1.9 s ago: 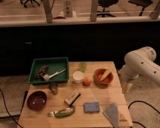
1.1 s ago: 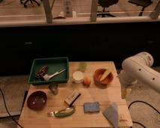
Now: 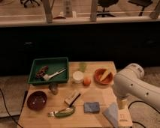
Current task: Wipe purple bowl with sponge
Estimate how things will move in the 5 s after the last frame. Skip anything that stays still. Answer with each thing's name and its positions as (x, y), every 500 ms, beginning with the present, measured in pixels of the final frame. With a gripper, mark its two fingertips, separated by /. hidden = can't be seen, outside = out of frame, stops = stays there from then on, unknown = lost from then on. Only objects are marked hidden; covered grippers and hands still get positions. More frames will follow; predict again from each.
robot's right gripper: (121, 109)/(112, 89) (119, 113)/(109, 93) (116, 117)/(105, 97) (111, 119)/(101, 99) (108, 120)/(98, 100) (105, 120)/(96, 100) (104, 119)/(95, 100) (102, 119)/(94, 100) (101, 118)/(93, 100) (100, 118)/(91, 100) (100, 118)/(91, 100)

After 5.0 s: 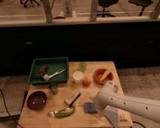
robot's right gripper: (100, 118)/(91, 100) (99, 117)/(90, 100) (98, 118)/(89, 101) (97, 118)/(88, 101) (97, 118)/(88, 101) (96, 118)/(87, 101) (96, 118)/(87, 101) (95, 116)/(87, 102) (94, 114)/(89, 105) (91, 110)/(90, 109) (90, 109)/(90, 108)

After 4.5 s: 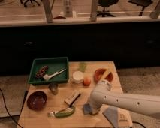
blue sponge: (91, 108) (90, 107) (88, 105) (87, 103) (83, 102) (80, 100) (76, 100) (70, 100) (65, 101) (61, 101) (56, 100)
robot's right gripper: (91, 110)/(90, 109) (90, 109)/(90, 108) (88, 107)/(88, 106) (86, 105)/(85, 104) (84, 102)/(83, 101) (81, 101)/(80, 100) (74, 101)/(74, 100) (69, 101)/(68, 100) (63, 102)/(62, 101) (59, 101)/(58, 100) (54, 101)/(53, 100)

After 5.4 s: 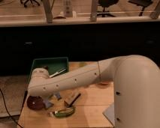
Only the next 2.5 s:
blue sponge: (52, 100) (50, 100) (48, 99) (46, 100) (45, 100) (43, 100)
robot's right gripper: (50, 101)/(49, 100) (47, 101)/(46, 100) (45, 101)/(44, 100) (43, 101)/(43, 100) (42, 101)/(41, 101) (41, 102)/(40, 101)

